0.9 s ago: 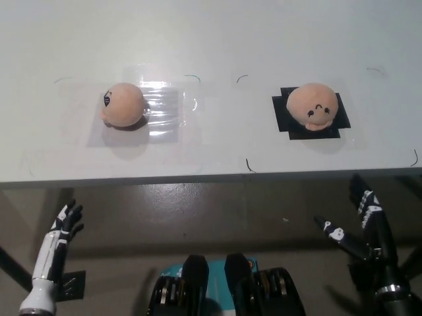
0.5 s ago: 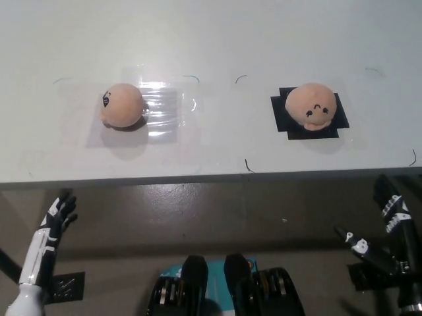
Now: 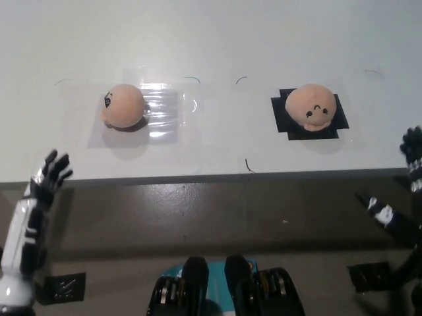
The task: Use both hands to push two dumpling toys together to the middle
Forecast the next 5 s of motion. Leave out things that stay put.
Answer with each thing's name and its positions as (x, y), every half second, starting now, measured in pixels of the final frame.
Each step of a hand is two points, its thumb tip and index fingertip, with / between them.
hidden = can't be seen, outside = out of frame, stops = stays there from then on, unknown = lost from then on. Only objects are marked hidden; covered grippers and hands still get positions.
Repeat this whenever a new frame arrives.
peach dumpling toy with sunglasses: (122, 104) (122, 104) (122, 104) (122, 104) (122, 104) (122, 104) (132, 109) (141, 112) (153, 113) (183, 115) (198, 118)
peach dumpling toy with black eyes: (313, 105) (313, 105) (313, 105) (313, 105) (313, 105) (313, 105) (313, 105) (307, 106) (279, 108) (262, 109) (246, 110)
left: (37, 210)/(55, 151) (8, 126)/(24, 67) (13, 56)/(26, 19) (42, 9)/(52, 2) (62, 5)/(67, 2) (74, 30)/(78, 27) (106, 58)/(111, 56) (127, 76)/(133, 75) (133, 75)/(141, 75) (162, 65)/(169, 64) (181, 56)/(187, 56)
right: (357, 194)/(418, 128) (369, 114)/(421, 64) (366, 60)/(420, 14) (362, 28)/(408, 1) (365, 25)/(394, 17) (355, 38)/(382, 30) (345, 49)/(371, 42) (329, 61)/(354, 54) (288, 74)/(310, 67) (269, 78)/(290, 71) (250, 84)/(272, 74)

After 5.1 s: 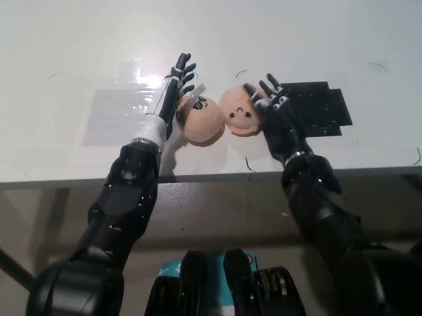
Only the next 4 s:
peach dumpling toy with sunglasses: (200, 119) (194, 118) (193, 119) stops
left: (183, 54)/(189, 55) (181, 48)/(186, 50) (176, 57)/(179, 56) (144, 71)/(146, 65) (117, 115)/(119, 97) (67, 226)/(86, 181) (38, 281)/(60, 251) (44, 285)/(64, 256) (43, 286)/(63, 257)
right: (246, 85)/(268, 74) (234, 88)/(258, 74) (246, 79)/(275, 57) (281, 86)/(312, 54) (304, 140)/(337, 92) (343, 221)/(377, 159) (341, 275)/(374, 205) (331, 280)/(361, 218) (329, 277)/(359, 219)

